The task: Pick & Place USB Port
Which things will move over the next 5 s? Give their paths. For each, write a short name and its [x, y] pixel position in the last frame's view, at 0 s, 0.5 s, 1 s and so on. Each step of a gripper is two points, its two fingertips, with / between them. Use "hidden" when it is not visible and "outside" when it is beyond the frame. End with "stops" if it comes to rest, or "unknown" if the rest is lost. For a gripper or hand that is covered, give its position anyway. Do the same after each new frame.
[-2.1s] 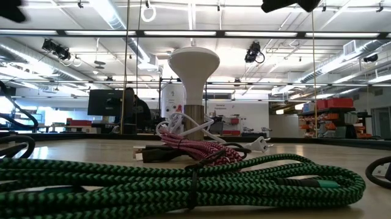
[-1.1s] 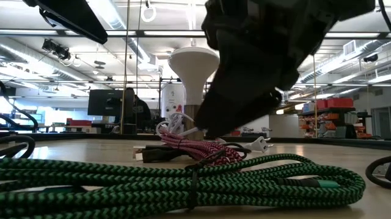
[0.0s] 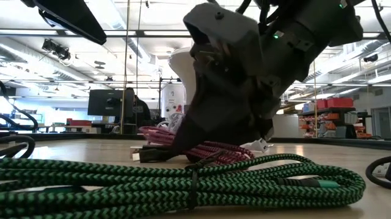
pink braided cable: [197, 147] [180, 108] [299, 36] hidden hidden hidden hidden hidden hidden hidden hidden
robot's left gripper: [105, 43]/[105, 39] [106, 42]/[107, 38] [108, 40]/[108, 35] [106, 40]/[107, 35] [92, 21]/[90, 11] [86, 15]/[83, 4] stops
robot's right gripper: [178, 156]/[193, 163] [182, 114]/[183, 115] [319, 5]/[320, 7] outside outside outside outside outside outside outside outside

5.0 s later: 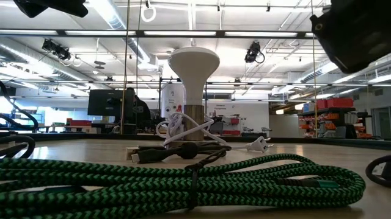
robot's left gripper: [85, 14]/[82, 2] outside outside outside outside outside outside outside outside outside outside

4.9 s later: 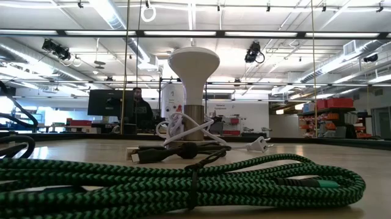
black coiled cable: [11, 148] [11, 148] [11, 148] [11, 148] [11, 148] [12, 149] [20, 151] [24, 159] [14, 144] hidden hidden
robot's left gripper: outside outside outside outside outside outside [25, 151]/[26, 142] [28, 198]/[27, 196] [24, 153]/[23, 153] [14, 51]/[14, 51] outside

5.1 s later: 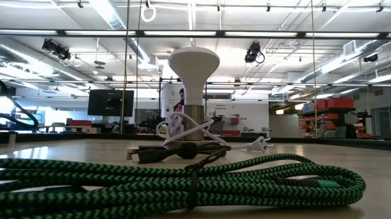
robot's left gripper: outside outside outside outside [141, 44]/[143, 39] [149, 99]/[148, 92] [172, 112]/[179, 100] [162, 138]/[170, 127] [157, 162]/[166, 161] [152, 165]/[153, 165] [91, 73]/[91, 68]

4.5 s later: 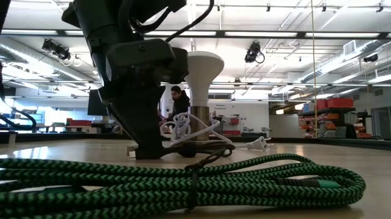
green braided cable: [177, 186] [177, 186] [177, 186] [177, 186] [177, 186] [177, 186] [177, 186] [181, 189] [185, 192] [205, 178] [266, 113]
robot's left gripper: [152, 165]/[153, 165] [91, 73]/[91, 68] outside outside outside outside outside outside outside outside outside
robot's right gripper: outside outside outside outside outside outside outside [259, 13]/[251, 43] [246, 149]/[234, 157] [256, 218]/[254, 215] [260, 93]/[260, 94]

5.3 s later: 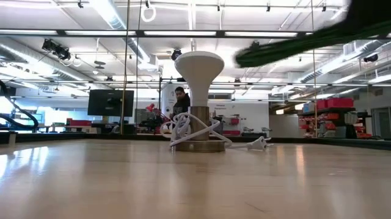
robot's left gripper: outside outside outside outside outside outside outside outside outside [177, 23]/[179, 24] [143, 16]/[142, 11]
robot's right gripper: [341, 39]/[341, 40] outside outside outside outside outside outside outside outside [237, 15]/[237, 22] [287, 32]/[284, 39]

